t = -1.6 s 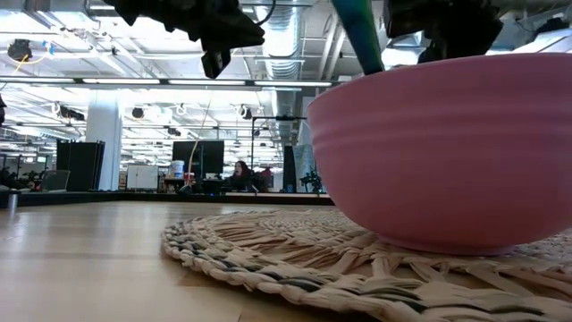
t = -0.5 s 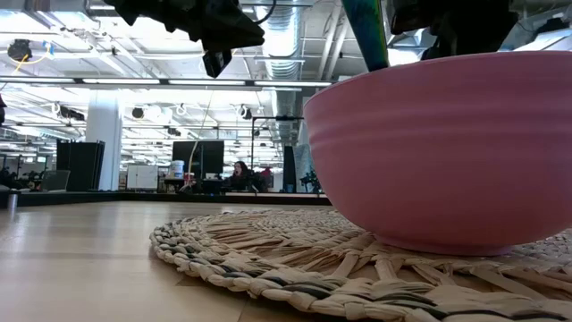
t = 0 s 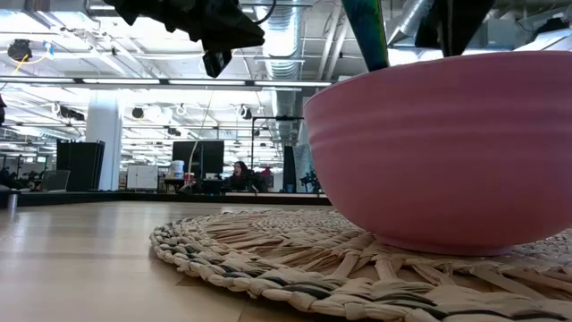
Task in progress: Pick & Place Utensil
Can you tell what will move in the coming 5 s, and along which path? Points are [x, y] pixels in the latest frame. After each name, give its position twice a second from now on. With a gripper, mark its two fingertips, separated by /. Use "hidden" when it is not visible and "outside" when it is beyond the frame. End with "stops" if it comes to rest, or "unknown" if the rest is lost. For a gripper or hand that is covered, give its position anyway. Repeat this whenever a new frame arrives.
purple utensil: hidden hidden hidden hidden hidden hidden hidden hidden [276, 110] [282, 99] [288, 87]
left gripper: [264, 32]/[264, 41] [270, 55]/[270, 64] [277, 78]/[276, 86] [296, 149]/[290, 155] [305, 194]/[296, 198] [308, 207]/[301, 208] [295, 182]/[290, 183] [271, 140]/[268, 141] [252, 104]/[249, 105] [248, 92]/[245, 94] [244, 80]/[241, 83]
right gripper: [445, 65]/[453, 65] outside outside [405, 3]/[411, 6] [406, 10]/[413, 14] [408, 16]/[414, 20] [395, 17]/[401, 22] [373, 18]/[379, 24] [352, 25]/[357, 31] [330, 51]/[336, 59] [309, 78]/[315, 86]

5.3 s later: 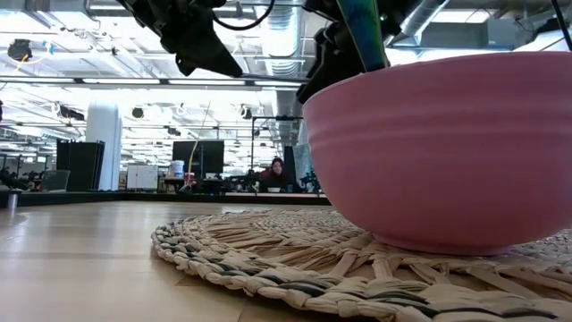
purple utensil: [291, 80] [291, 80] [291, 79] [291, 80] hidden hidden hidden [472, 19] [451, 43] [452, 43] [434, 49]
left gripper: [242, 73]/[239, 76] [242, 73]/[239, 76] [244, 72]/[239, 77] [254, 56]/[247, 65] [262, 45]/[254, 53] stops
right gripper: [297, 94]/[302, 102] [298, 97]/[302, 101] [298, 97]/[301, 100] [299, 98]/[303, 101] outside outside outside outside [406, 33]/[414, 38] [408, 34]/[416, 38] [414, 27]/[424, 31]

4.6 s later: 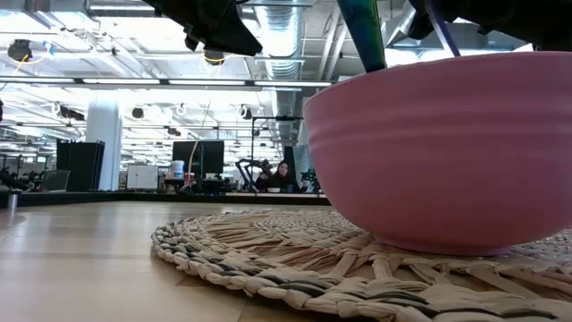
purple utensil: [450, 44] [430, 50] [410, 56] [402, 58] stops
left gripper: [262, 48]/[253, 55] [262, 48]/[253, 55] [262, 48]/[253, 55] [250, 39]/[243, 46] [231, 24]/[226, 33] [212, 9]/[209, 19] [178, 6]/[178, 19] [156, 38]/[158, 49] [157, 66]/[159, 77] [158, 77]/[159, 88] [158, 77]/[159, 87]
right gripper: [408, 34]/[416, 38] [416, 25]/[425, 29] [424, 16]/[434, 20] [433, 13]/[443, 14] [443, 14]/[452, 12] [454, 16]/[461, 9] [459, 35]/[466, 27] [459, 57]/[466, 54] [459, 75]/[466, 69] [459, 82]/[466, 74] [459, 82]/[466, 74]

